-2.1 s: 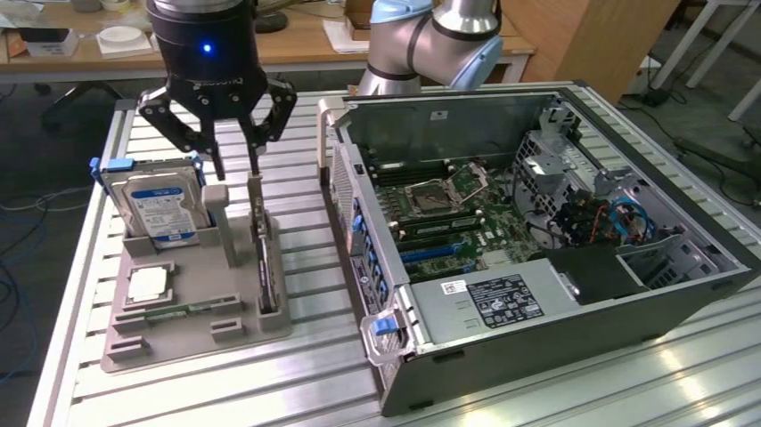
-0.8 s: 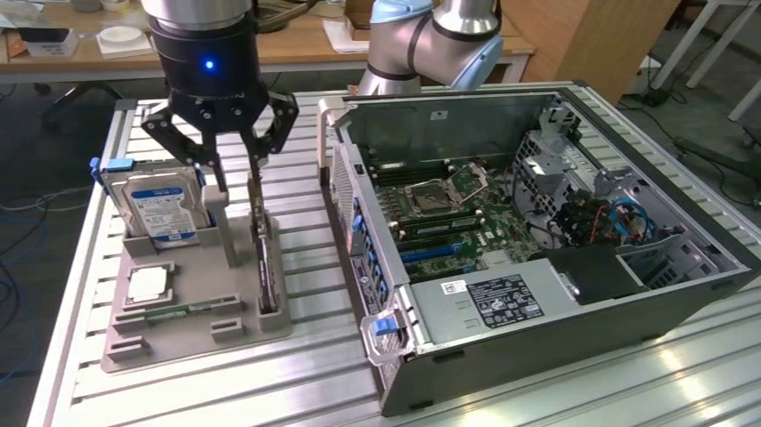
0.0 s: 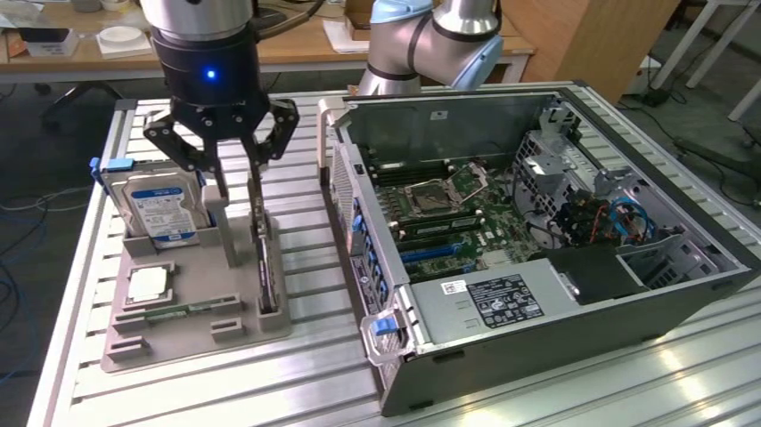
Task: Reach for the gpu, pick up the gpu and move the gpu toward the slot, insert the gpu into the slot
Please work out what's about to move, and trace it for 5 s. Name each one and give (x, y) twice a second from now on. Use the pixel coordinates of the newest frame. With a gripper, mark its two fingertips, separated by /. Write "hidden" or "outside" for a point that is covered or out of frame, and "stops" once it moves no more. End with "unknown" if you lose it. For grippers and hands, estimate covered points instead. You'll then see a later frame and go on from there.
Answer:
gripper: (257, 192)/(227, 196) (256, 195)/(227, 199) (256, 197)/(227, 201) (257, 200)/(228, 205) (257, 205)/(228, 209) (258, 208)/(229, 213) (261, 209)/(232, 214) (261, 212)/(233, 217) (262, 215)/(233, 219) (263, 218)/(234, 223) (263, 221)/(235, 226)

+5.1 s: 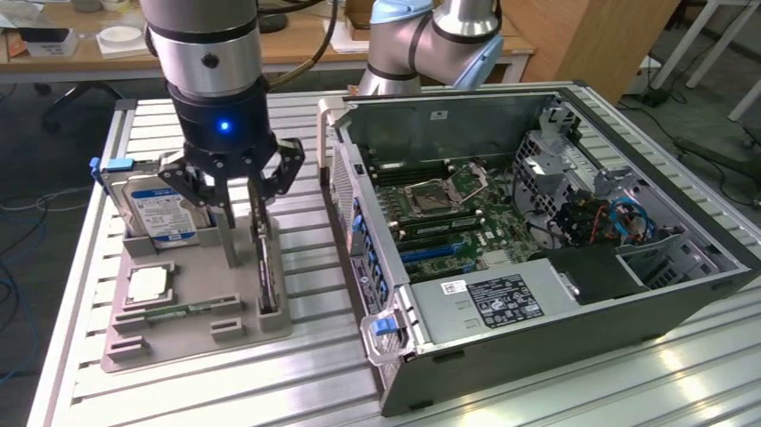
gripper: (263, 222)/(235, 227) (264, 226)/(235, 230) (265, 228)/(236, 233) (268, 229)/(240, 234) (268, 232)/(241, 237) (272, 234)/(238, 240) (273, 237)/(239, 243) (276, 239)/(242, 245) (277, 241)/(244, 247) stops

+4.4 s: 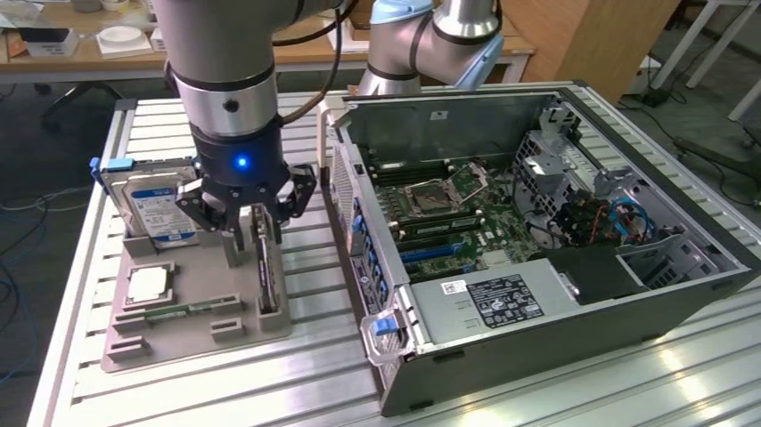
gripper: (277, 242)/(244, 249) (278, 245)/(244, 251) (278, 247)/(245, 253) (278, 249)/(245, 255) (279, 251)/(246, 257) (279, 254)/(246, 260) stops

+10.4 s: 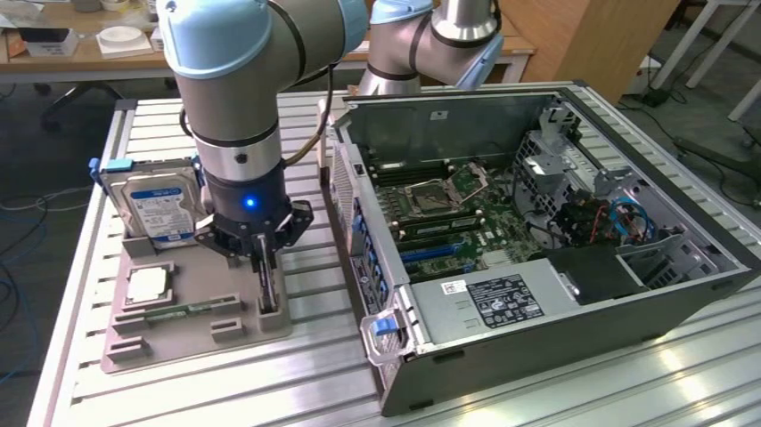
graphics card: (265, 263) (265, 262) (265, 261) (264, 260) (263, 258) (263, 255) (262, 253) (262, 251) stops
gripper: (272, 267)/(259, 270) (272, 266)/(259, 269) (271, 264)/(258, 266) (271, 262)/(258, 264) (270, 259)/(257, 262) (270, 256)/(256, 259) (269, 254)/(256, 256) stops

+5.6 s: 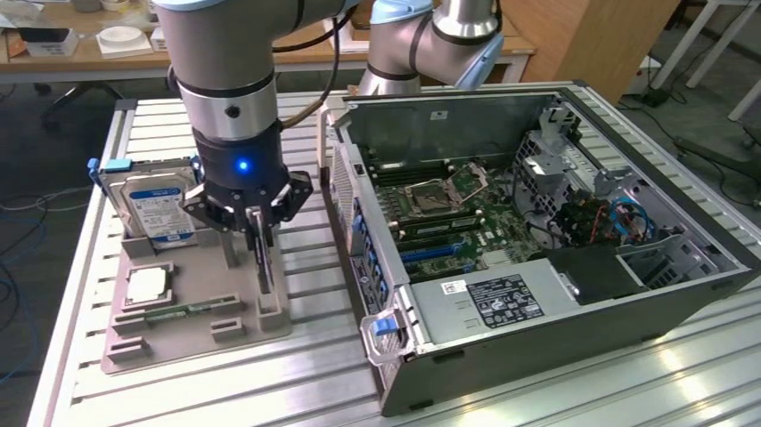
graphics card: (260, 243) (260, 241) (260, 239) (259, 236) (259, 234) (258, 232) (258, 230) (257, 228) (257, 225) stops
gripper: (268, 246)/(254, 248) (268, 245)/(254, 247) (268, 243)/(254, 245) (267, 240)/(253, 243) (267, 238)/(253, 241) (267, 236)/(252, 239) (266, 235)/(252, 237) (266, 232)/(251, 235) (265, 229)/(251, 232) stops

